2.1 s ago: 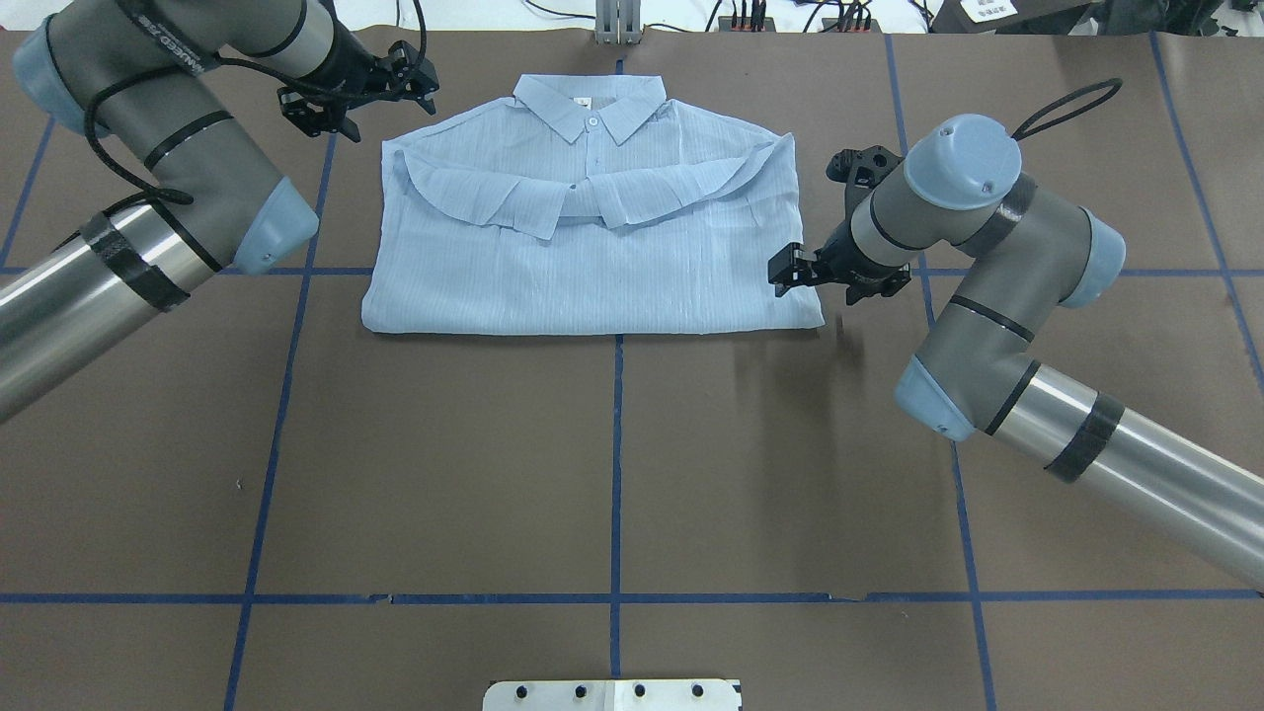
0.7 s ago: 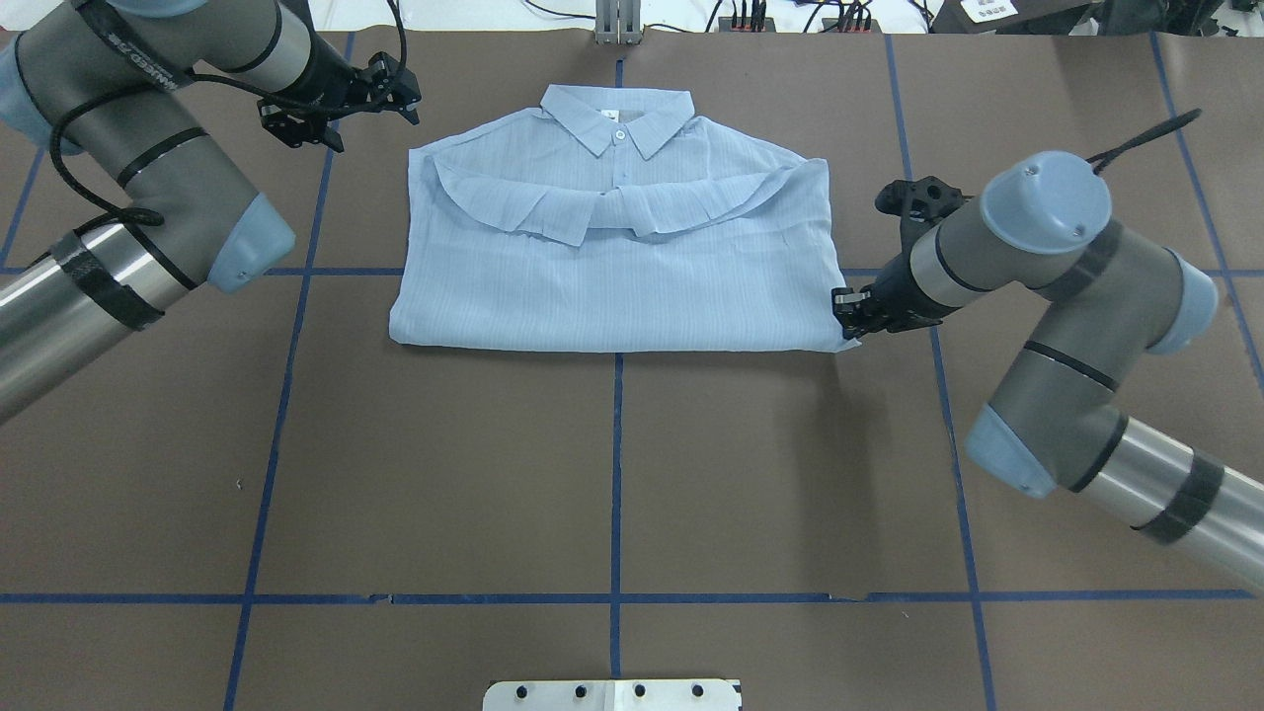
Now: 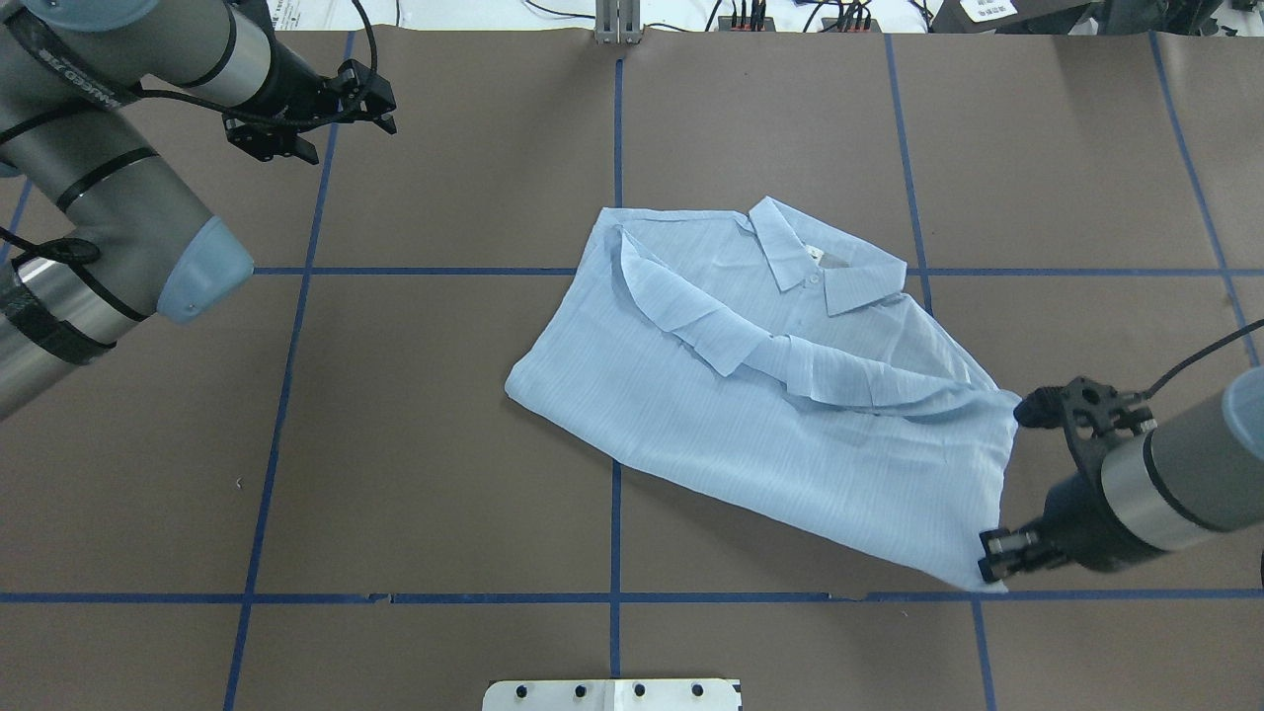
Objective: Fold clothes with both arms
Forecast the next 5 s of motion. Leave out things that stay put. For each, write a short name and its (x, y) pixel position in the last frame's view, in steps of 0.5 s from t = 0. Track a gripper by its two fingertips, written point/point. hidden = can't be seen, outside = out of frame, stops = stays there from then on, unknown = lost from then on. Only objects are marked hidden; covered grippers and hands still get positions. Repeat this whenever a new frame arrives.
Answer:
light blue collared shirt: (780, 381) (803, 470) (806, 480) (806, 480) (806, 480) (806, 480) (806, 480) (802, 477) (748, 449) (671, 395) (641, 348)
robot's left gripper: (319, 157)/(390, 129) (308, 172)/(379, 143) (378, 253)/(448, 225) (486, 354)/(555, 324) (520, 395)/(586, 367) (526, 418)/(587, 394) (537, 420)/(580, 404) (559, 409)/(560, 409) (524, 330)/(525, 329) (485, 205)/(486, 205) (512, 135)/(513, 134)
robot's right gripper: (981, 568)/(982, 568) outside (852, 602)/(916, 593) (851, 466)/(929, 466) (848, 443)/(925, 445) (849, 438)/(927, 440) (852, 433)/(929, 436) (857, 425)/(934, 430) (859, 419)/(936, 424) (856, 405)/(934, 411) (859, 396)/(936, 404)

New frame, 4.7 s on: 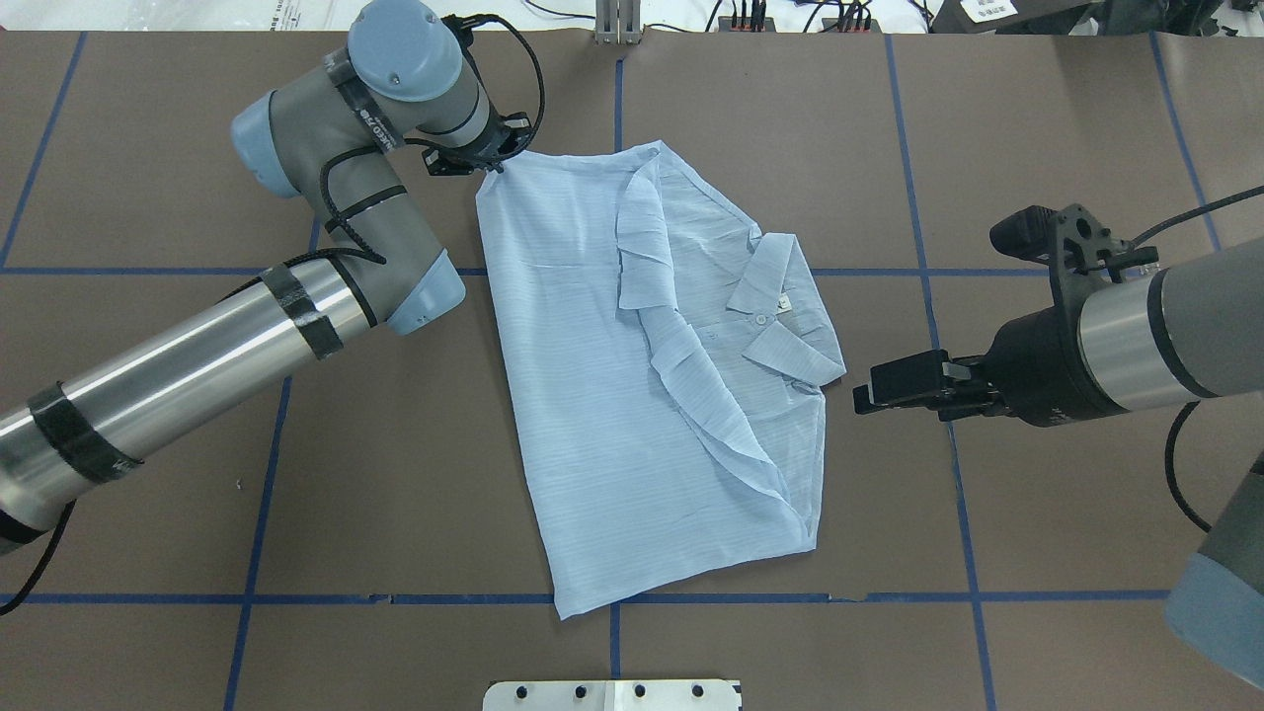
light blue collared shirt: (648, 369) (637, 334) stops
robot's left gripper: (494, 170)/(495, 169) (520, 119)/(520, 119) (513, 116)/(527, 111) (445, 129)/(507, 108) (345, 175)/(415, 159) (307, 206)/(379, 190) (307, 213)/(379, 197) (309, 216)/(381, 201) (312, 216)/(383, 201) (324, 222)/(395, 207) (329, 225)/(400, 210)
robot's right gripper: (857, 402)/(934, 408) (860, 394)/(936, 402) (851, 387)/(928, 395) (811, 371)/(888, 377) (738, 405)/(814, 394) (681, 426)/(752, 398) (670, 434)/(736, 399) (674, 448)/(737, 412) (697, 437)/(758, 400) (794, 402)/(854, 363) (850, 363)/(912, 323)

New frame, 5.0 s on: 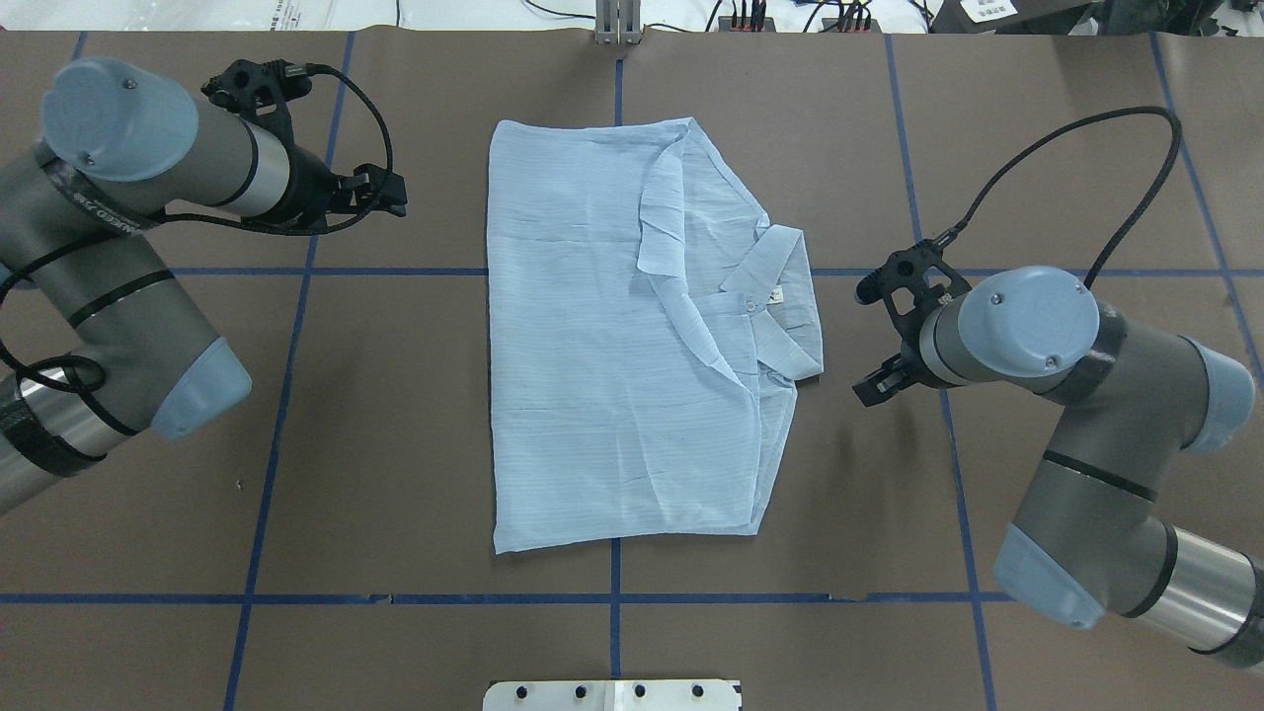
robot's left gripper: (329, 225)/(400, 210) (329, 225)/(400, 211) (328, 227)/(398, 212) (332, 227)/(401, 212) (332, 227)/(402, 212) (339, 227)/(408, 212) (349, 232)/(419, 216) (374, 253)/(443, 234) (454, 388)/(521, 354) (500, 533)/(566, 493) (505, 556)/(568, 519)
robot's right gripper: (854, 367)/(917, 326) (729, 300)/(792, 263) (645, 294)/(708, 263) (642, 308)/(703, 278) (662, 315)/(722, 285) (706, 291)/(768, 263) (766, 263)/(828, 233) (804, 250)/(868, 223) (798, 311)/(868, 295) (773, 358)/(846, 347) (769, 363)/(842, 352)

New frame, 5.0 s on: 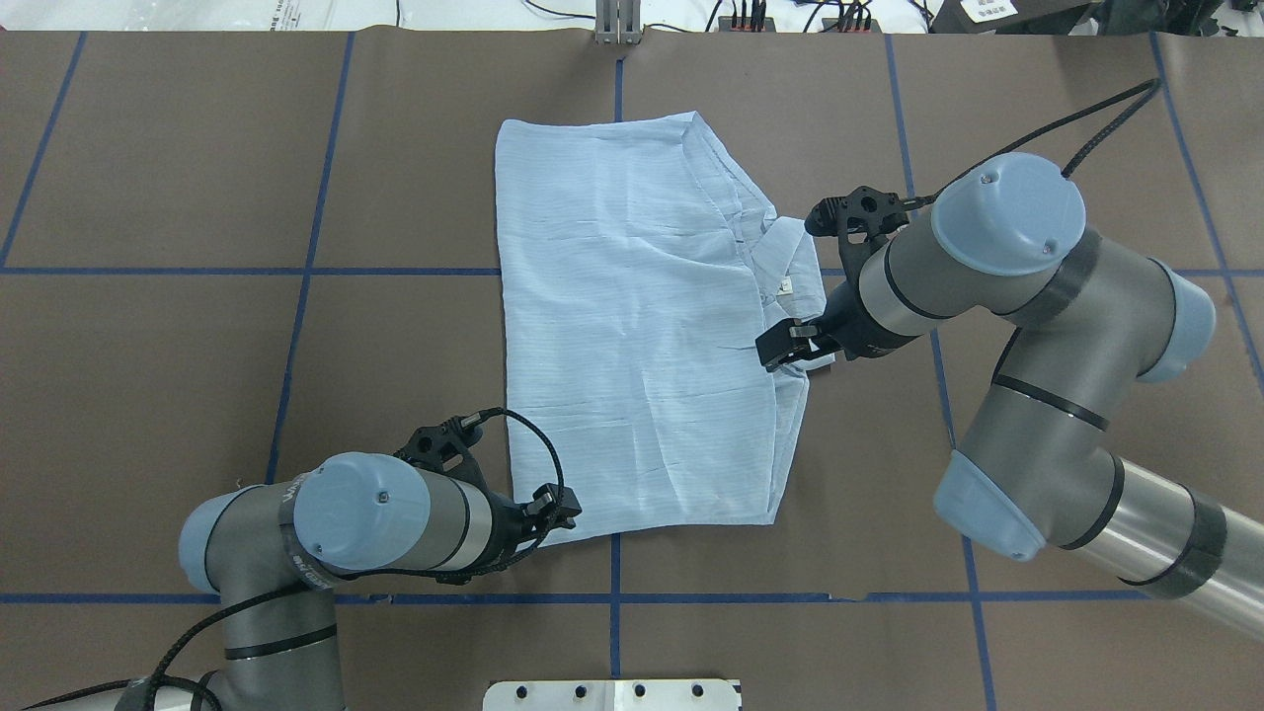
robot's left gripper: (504, 556)/(568, 519) (511, 553)/(567, 519) (511, 532)/(558, 503) (514, 530)/(560, 502) (519, 531)/(565, 503) (540, 522)/(559, 511) (549, 514)/(550, 513) stops
robot's right gripper: (770, 363)/(842, 352) (769, 363)/(842, 352) (770, 363)/(843, 352) (774, 364)/(846, 353) (775, 365)/(848, 354) (776, 366)/(849, 355) (769, 371)/(842, 365) (712, 434)/(788, 447) (703, 462)/(776, 494) (703, 479)/(773, 514) (703, 489)/(772, 523)

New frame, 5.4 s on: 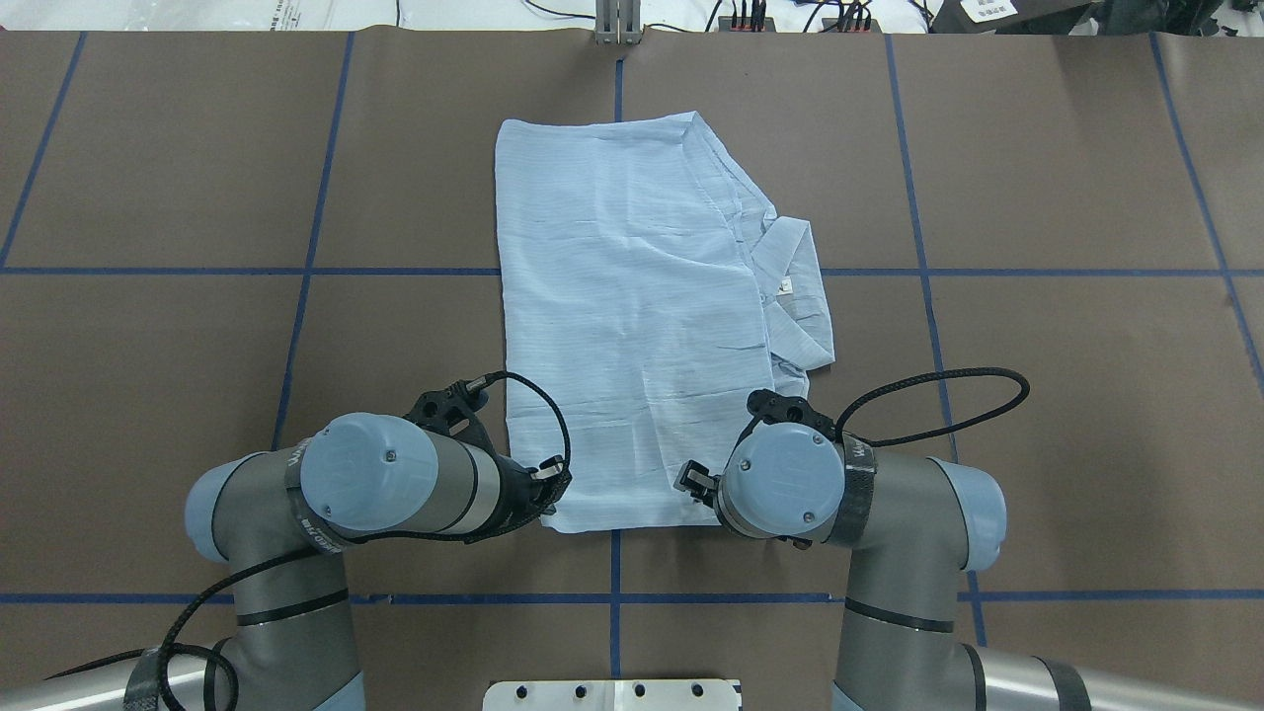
light blue collared shirt: (646, 328) (646, 328) (646, 328) (646, 330) (646, 343) (644, 401) (642, 459) (650, 427) (648, 396) (644, 381) (644, 371)
robot's left gripper: (548, 505)/(549, 505) (548, 505)/(549, 504) (548, 504)/(549, 503) (548, 500)/(549, 499) (541, 512)/(542, 512) (513, 585)/(514, 584) (491, 648)/(493, 647) (500, 539)/(502, 539) (501, 395)/(503, 394) (513, 325)/(514, 324) (523, 289)/(524, 288)
robot's right gripper: (703, 493)/(771, 526) (704, 495)/(768, 526) (716, 505)/(742, 517) (717, 505)/(718, 505) (712, 521)/(713, 522) (714, 607)/(715, 607) (708, 647)/(709, 648) (699, 495)/(700, 495) (692, 373)/(693, 373) (692, 295)/(693, 296) (700, 268)/(701, 268)

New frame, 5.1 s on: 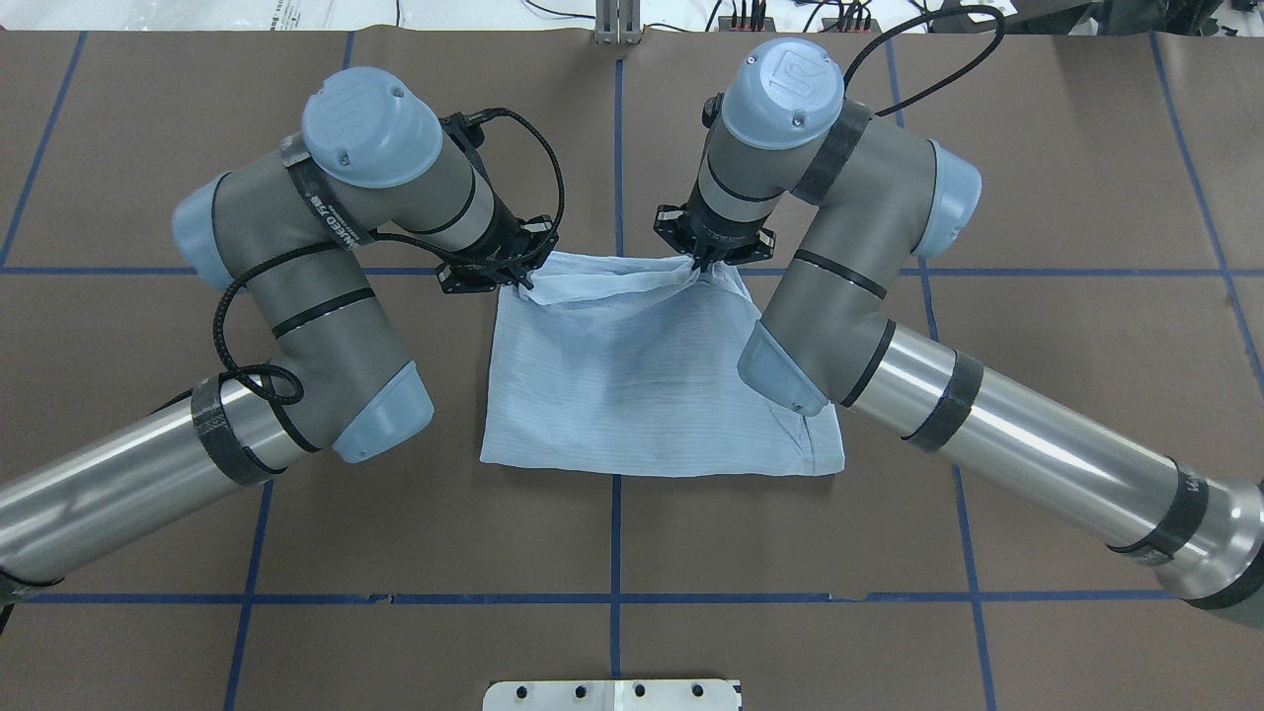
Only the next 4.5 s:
robot's left gripper: (525, 283)/(526, 283) (531, 276)/(532, 276) (511, 277)/(545, 261) (444, 242)/(513, 212) (289, 201)/(368, 188) (2, 175)/(90, 191) outside outside outside outside
robot's right gripper: (698, 264)/(699, 264) (692, 261)/(693, 261) (678, 259)/(708, 266) (691, 236)/(761, 247) (852, 194)/(925, 189) (1081, 204)/(1155, 185) outside outside outside outside

